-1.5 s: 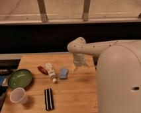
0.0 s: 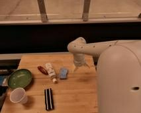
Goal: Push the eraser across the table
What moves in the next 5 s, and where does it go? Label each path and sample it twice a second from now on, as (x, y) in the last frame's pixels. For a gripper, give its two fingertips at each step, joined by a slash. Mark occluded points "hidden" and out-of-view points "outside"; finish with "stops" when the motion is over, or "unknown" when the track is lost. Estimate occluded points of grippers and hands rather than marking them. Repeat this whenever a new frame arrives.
black and white striped eraser: (49, 99) (49, 99) (49, 99) (49, 99) (49, 99) (49, 99) (49, 99) (49, 99) (48, 100) (45, 102) (42, 105)
robot's right gripper: (74, 74)/(87, 68) (78, 73)/(83, 70) (80, 72)/(81, 71) (75, 78)/(76, 78) (68, 83)/(69, 83) (62, 87)/(63, 86) (62, 87)/(63, 86) (62, 91)/(62, 91) (59, 94)/(60, 93) (52, 99)/(53, 98) (46, 100)/(46, 99)

